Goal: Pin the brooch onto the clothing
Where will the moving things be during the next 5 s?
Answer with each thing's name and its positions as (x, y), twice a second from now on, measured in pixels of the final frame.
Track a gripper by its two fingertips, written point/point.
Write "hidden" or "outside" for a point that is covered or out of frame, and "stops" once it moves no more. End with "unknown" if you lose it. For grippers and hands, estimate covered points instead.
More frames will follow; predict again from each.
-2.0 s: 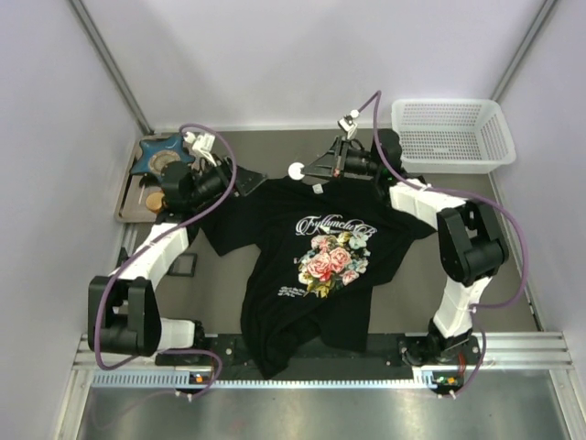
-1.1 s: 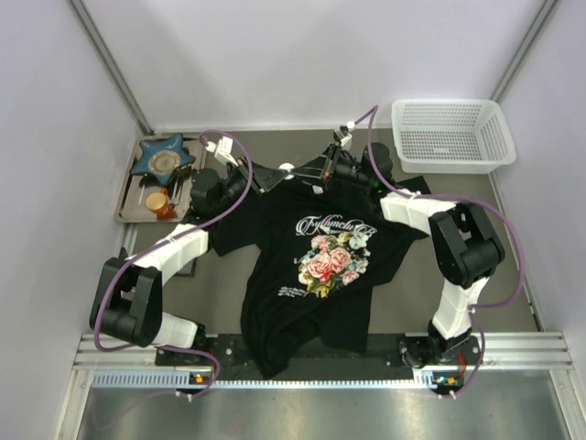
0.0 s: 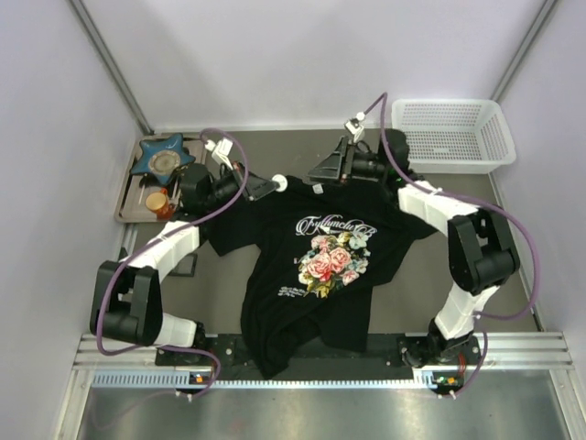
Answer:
round white brooch: (279, 183) (290, 205) (297, 219) (295, 215) (293, 211) (292, 214) (286, 213) (268, 212) (252, 211) (241, 212) (243, 215)
left gripper: (278, 183)/(277, 187) (288, 205)/(287, 208) (294, 218)/(293, 222) (292, 218)/(291, 222) (290, 218)/(289, 221) (288, 214)/(287, 218) (283, 213)/(283, 216) (268, 213)/(267, 216) (253, 212)/(251, 216) (243, 213)/(241, 216) (245, 216)/(243, 220)
right gripper: (308, 172)/(309, 179) (304, 194)/(307, 199) (299, 211)/(302, 216) (297, 210)/(300, 214) (295, 208)/(297, 210) (293, 210)/(296, 213) (291, 207)/(293, 210) (289, 195)/(291, 199) (288, 207)/(293, 210) (289, 228)/(296, 228) (289, 217)/(295, 217)

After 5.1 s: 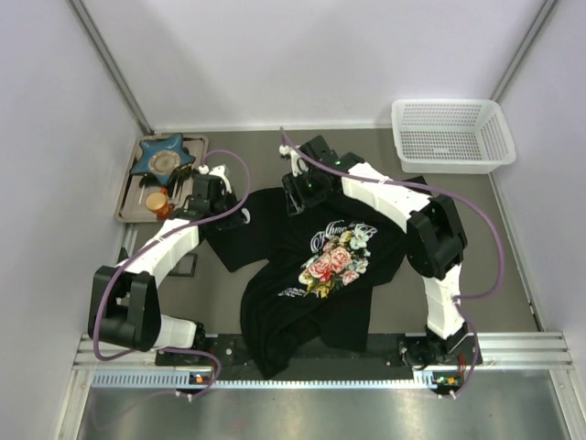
round white brooch: (244, 216) (252, 218) (260, 219) (269, 218) (277, 216) stops
left gripper: (245, 217)/(244, 221) (254, 219)/(252, 222) (262, 220)/(260, 224) (270, 218)/(269, 222) (278, 216)/(277, 220) stops

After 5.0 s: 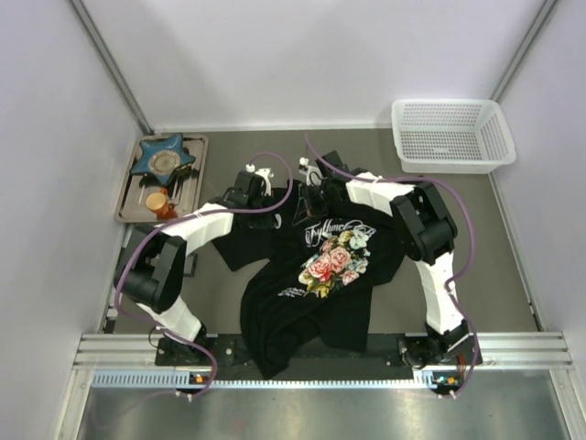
round white brooch: (276, 221) (279, 217) (282, 213) (283, 212) (283, 212) (283, 211) (284, 210) (285, 210) (287, 211) (289, 211) (292, 213)
left gripper: (277, 221)/(276, 225) (280, 218)/(279, 222) (283, 215)/(282, 219) (285, 213)/(283, 217) (284, 213)/(282, 217) (284, 212)/(283, 215) (285, 211)/(283, 214) (286, 211)/(284, 215) (288, 211)/(286, 215) (290, 212)/(288, 215) (293, 214)/(291, 218)

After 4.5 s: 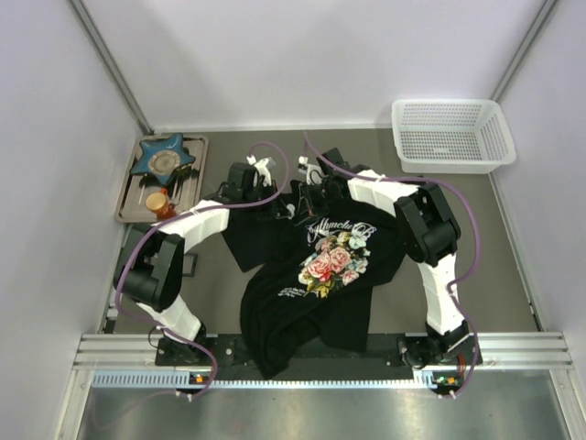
round white brooch: (289, 211) (292, 213) (294, 216) (292, 219) (289, 224) (287, 224) (287, 218) stops
left gripper: (290, 212)/(288, 215) (293, 214)/(291, 218) (294, 217)/(292, 220) (292, 220)/(290, 223) (289, 224)/(287, 228) (288, 224)/(286, 227) (287, 219)/(285, 221) stops

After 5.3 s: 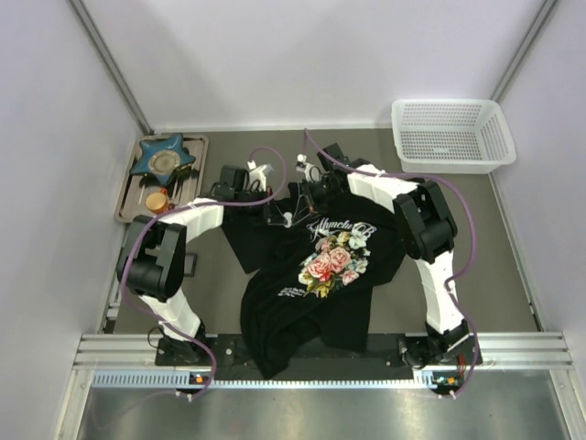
round white brooch: (287, 219) (281, 219) (267, 222) (249, 220) (234, 213) (245, 199) (257, 184) (261, 196) (271, 207) (276, 213) (284, 214)
left gripper: (287, 220)/(285, 224) (281, 220)/(279, 223) (267, 222)/(265, 225) (249, 220)/(247, 224) (235, 214)/(233, 218) (246, 201)/(244, 204) (259, 188)/(256, 190) (262, 198)/(260, 201) (272, 208)/(271, 212) (278, 214)/(276, 218) (285, 215)/(283, 218)
right gripper: (291, 224)/(294, 225) (289, 221)/(292, 224) (300, 225)/(304, 227) (315, 227)/(321, 227) (326, 224)/(334, 223) (319, 208)/(327, 210) (309, 191)/(319, 197) (300, 204)/(309, 206) (301, 214)/(307, 214) stops

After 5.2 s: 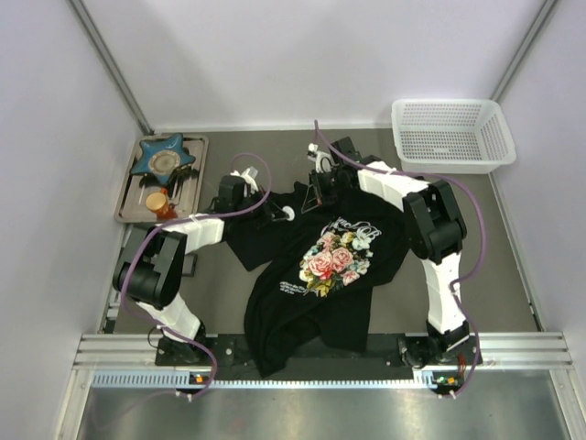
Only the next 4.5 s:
right gripper: (301, 212)/(304, 213) (299, 210)/(301, 211) (298, 209)/(300, 210) (298, 209)/(300, 210) (298, 209)/(300, 210) (296, 207)/(299, 208) stops

